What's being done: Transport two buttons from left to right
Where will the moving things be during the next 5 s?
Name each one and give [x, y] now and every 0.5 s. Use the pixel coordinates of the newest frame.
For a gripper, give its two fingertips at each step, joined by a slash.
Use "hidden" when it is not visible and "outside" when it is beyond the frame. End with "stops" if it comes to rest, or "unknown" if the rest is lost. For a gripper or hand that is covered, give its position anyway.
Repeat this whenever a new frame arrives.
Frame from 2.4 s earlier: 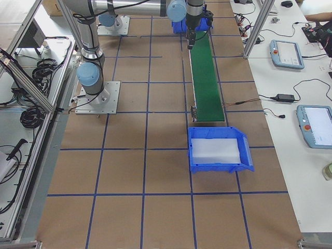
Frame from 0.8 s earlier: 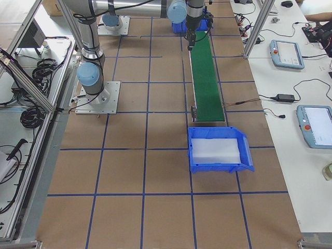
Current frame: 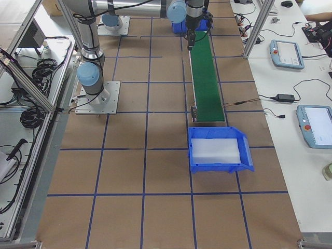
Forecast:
robot's left gripper: [204, 9]/[204, 14] [203, 10]/[202, 15] [203, 11]/[202, 17] [204, 14]/[203, 19] [204, 14]/[203, 19] [204, 14]/[202, 19] [203, 14]/[202, 20] [203, 15]/[202, 20] [203, 15]/[202, 19] [204, 4]/[203, 9] outside/[204, 2]

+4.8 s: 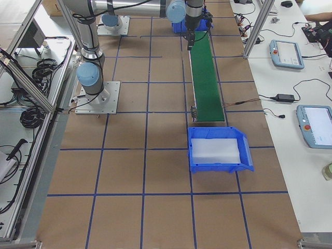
red push button: hidden hidden hidden [204, 31] [205, 34] [206, 38] [207, 40] [207, 41] [207, 42] [207, 44] [207, 45]
robot's left gripper: outside/[203, 2] [203, 3]/[204, 8] [202, 19]/[203, 24] [201, 25]/[202, 31] [203, 18]/[205, 25] [205, 2]/[205, 8] outside/[199, 2] outside/[196, 4] outside/[195, 3] outside/[195, 2] [199, 1]/[193, 6]

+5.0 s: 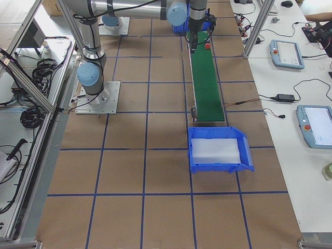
red push button: [208, 45] [208, 46] [208, 47] [208, 49] [209, 50] [209, 51] [209, 52] [209, 54] [209, 55] [212, 58] [216, 63]
robot's left gripper: [199, 1]/[193, 6] [200, 5]/[192, 8] [202, 7]/[193, 9] [205, 11]/[195, 13] [204, 13]/[195, 15] [202, 15]/[193, 16] [202, 17]/[193, 18] [202, 17]/[193, 19] [201, 16]/[197, 17] [202, 11]/[197, 12] [200, 3]/[196, 4]
robot's right gripper: [191, 43]/[192, 53] [191, 42]/[192, 52] [192, 39]/[195, 50] [193, 38]/[199, 47] [193, 41]/[203, 49] [199, 44]/[210, 49] [204, 45]/[215, 49] [204, 45]/[216, 49] [205, 48]/[215, 50] [207, 51]/[213, 52] [211, 51]/[216, 52]

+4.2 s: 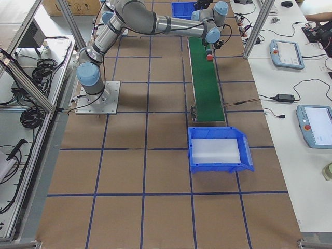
red push button: [210, 56] [214, 60] [218, 64] [220, 73] [214, 101] [208, 128] [208, 138] [206, 146] [203, 150] [202, 151] [201, 152]
yellow push button: hidden hidden hidden [199, 9] [201, 16] [203, 24] [204, 31] [204, 37] [204, 38] stops
robot's left gripper: [201, 15]/[197, 16] [201, 8]/[197, 9] [200, 3]/[196, 4] [202, 11]/[198, 13] [205, 21]/[201, 23] [208, 27]/[204, 29] [211, 23]/[202, 28] [212, 9]/[204, 16] [209, 1]/[203, 7] outside/[197, 3] outside
robot's right gripper: [206, 49]/[213, 51] [208, 51]/[213, 52] [214, 52]/[219, 54] [221, 66]/[227, 69] [219, 92]/[224, 97] [213, 122]/[217, 129] [215, 133]/[218, 139] [213, 139]/[215, 145] [208, 145]/[211, 152] [207, 147]/[209, 154] [206, 147]/[209, 154]

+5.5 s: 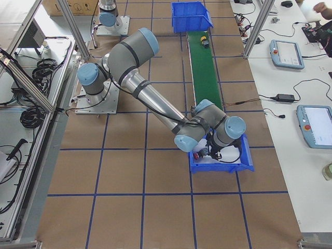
yellow push button: [205, 42] [205, 43] [205, 44] [205, 45] hidden hidden hidden [206, 51] [207, 53] [209, 54] [212, 54]
robot's right gripper: [207, 146]/[210, 154] [212, 141]/[215, 150] [218, 114]/[225, 127] [221, 83]/[232, 95] [217, 64]/[230, 72] [212, 57]/[225, 61] [208, 55]/[221, 58] [205, 55]/[218, 57] [204, 55]/[216, 56] [204, 56]/[216, 57] [209, 56]/[214, 57]

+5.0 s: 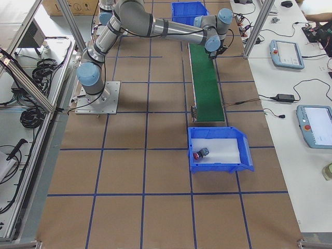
yellow push button: [212, 54] [224, 68] [227, 90] [224, 119] [222, 145] [222, 149] [223, 151] stops
robot's right gripper: [209, 57]/[215, 57] [222, 67]/[228, 69] [225, 92]/[231, 95] [218, 125]/[223, 131] [218, 143]/[223, 150] [219, 148]/[223, 154] [219, 150]/[224, 156] [220, 149]/[225, 155] [221, 150]/[225, 156] [220, 149]/[226, 157] [221, 144]/[229, 155]

